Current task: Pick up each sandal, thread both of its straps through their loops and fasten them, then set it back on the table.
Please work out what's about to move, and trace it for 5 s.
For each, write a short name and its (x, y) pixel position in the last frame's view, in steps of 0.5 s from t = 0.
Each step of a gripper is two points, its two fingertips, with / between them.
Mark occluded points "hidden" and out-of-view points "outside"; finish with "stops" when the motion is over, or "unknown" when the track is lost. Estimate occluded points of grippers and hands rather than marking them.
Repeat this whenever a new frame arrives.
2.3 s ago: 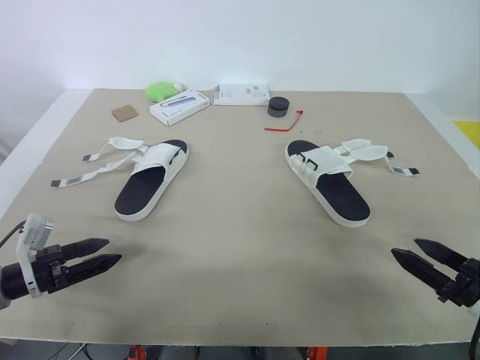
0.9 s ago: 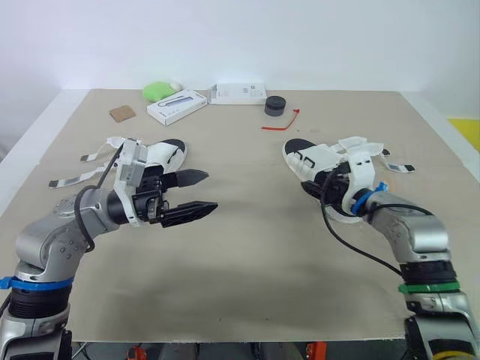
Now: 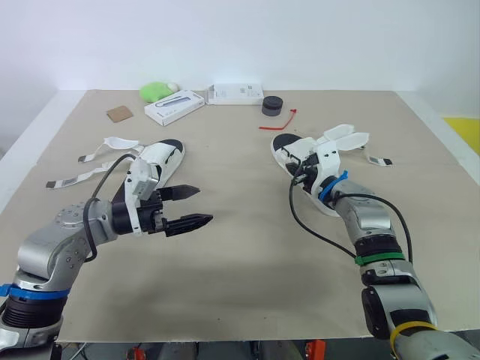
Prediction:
white and black strap sandal: (311, 171) (281, 215) (267, 228) (265, 219) (264, 216) (265, 217) (264, 218) (263, 220) stops
left gripper: (200, 190)/(214, 217) (185, 188)/(197, 214) (187, 192)/(198, 216) (202, 201)/(212, 222) (214, 207)/(221, 224) (225, 211)/(228, 221) (231, 216)/(230, 221) (227, 223)/(226, 228) (226, 223)/(225, 229) (223, 226)/(221, 231) (223, 226)/(221, 231)
right gripper: (286, 165)/(294, 162) (269, 230)/(275, 224) (259, 251)/(265, 245) (254, 243)/(259, 237) (252, 239)/(257, 234) (253, 240)/(258, 235) (251, 241)/(257, 236) (248, 241)/(253, 236) (250, 247)/(264, 227) (291, 237)/(286, 211) (263, 181)/(268, 182)

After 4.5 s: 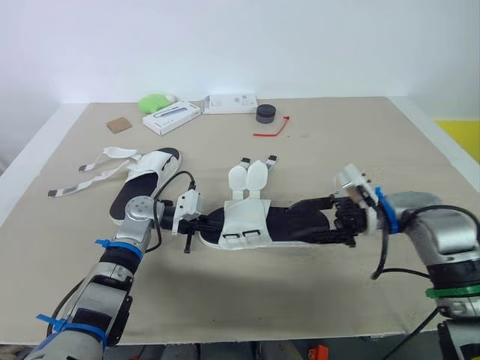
white and black strap sandal: (260, 223) (260, 223) (260, 223) (260, 223) (260, 223) (261, 224) (261, 225) (262, 226) (265, 228) stops
right gripper: (291, 237)/(286, 211) (263, 181)/(268, 182) (239, 174)/(246, 177) (235, 153)/(241, 159) (239, 150)/(242, 153) (242, 178)/(243, 182) (244, 213)/(244, 218) (256, 215)/(257, 228) (281, 211)/(287, 243) (255, 198)/(260, 206) (245, 194)/(250, 197)

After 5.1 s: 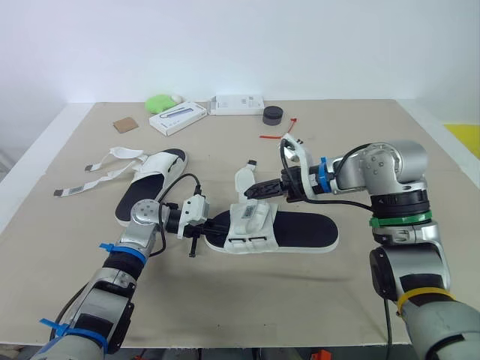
right gripper: (244, 193)/(248, 196) (241, 196)/(244, 199) (245, 178)/(247, 181) (273, 272)/(279, 276) (309, 331)/(301, 302) (294, 302)/(297, 284) (280, 297)/(288, 283) (273, 295)/(277, 292) (267, 245)/(270, 244) (253, 202)/(256, 204) (253, 222)/(256, 224)

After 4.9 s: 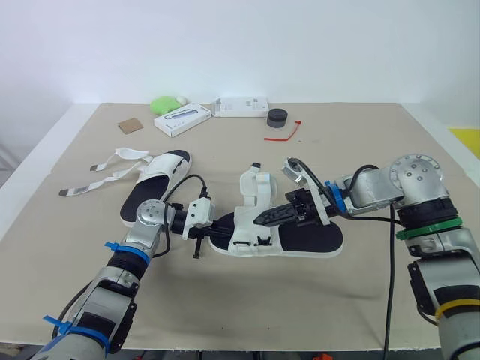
right gripper: (253, 221)/(256, 223) (256, 226)/(259, 227) (253, 232)/(256, 233) (250, 239)/(253, 238) (249, 244)/(252, 242) (251, 245)/(255, 242) (252, 247)/(257, 242) (269, 226)/(273, 221) (276, 259)/(281, 247) (268, 274)/(278, 258) (264, 274)/(271, 265)

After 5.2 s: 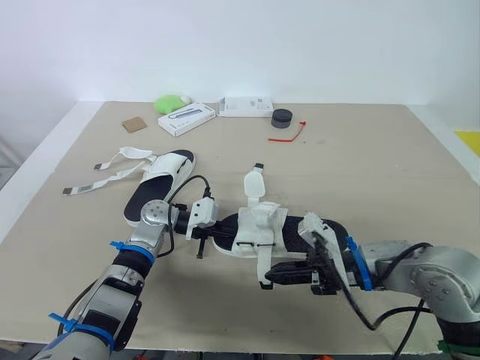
white and black strap sandal: (277, 234) (277, 232) (277, 231) (277, 231) (277, 231) (276, 230) (275, 229) (271, 228) stops
right gripper: (265, 276)/(269, 273) (261, 231)/(264, 230) (261, 200)/(264, 202) (274, 190)/(278, 193) (274, 182)/(280, 187) (255, 181)/(261, 184) (238, 177)/(244, 179) (230, 160)/(235, 162) (226, 148)/(229, 151) (232, 157)/(237, 160) (230, 164)/(235, 167)

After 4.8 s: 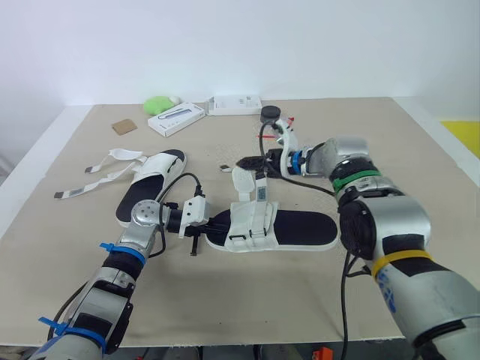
right gripper: (235, 163)/(241, 166) (222, 166)/(227, 170) (220, 165)/(224, 168) (224, 161)/(227, 163) (223, 164)/(226, 167) (234, 190)/(232, 196) (239, 193)/(247, 216) (257, 242)/(264, 239) (266, 287)/(275, 259) (239, 268)/(255, 259) (236, 265)/(243, 264)

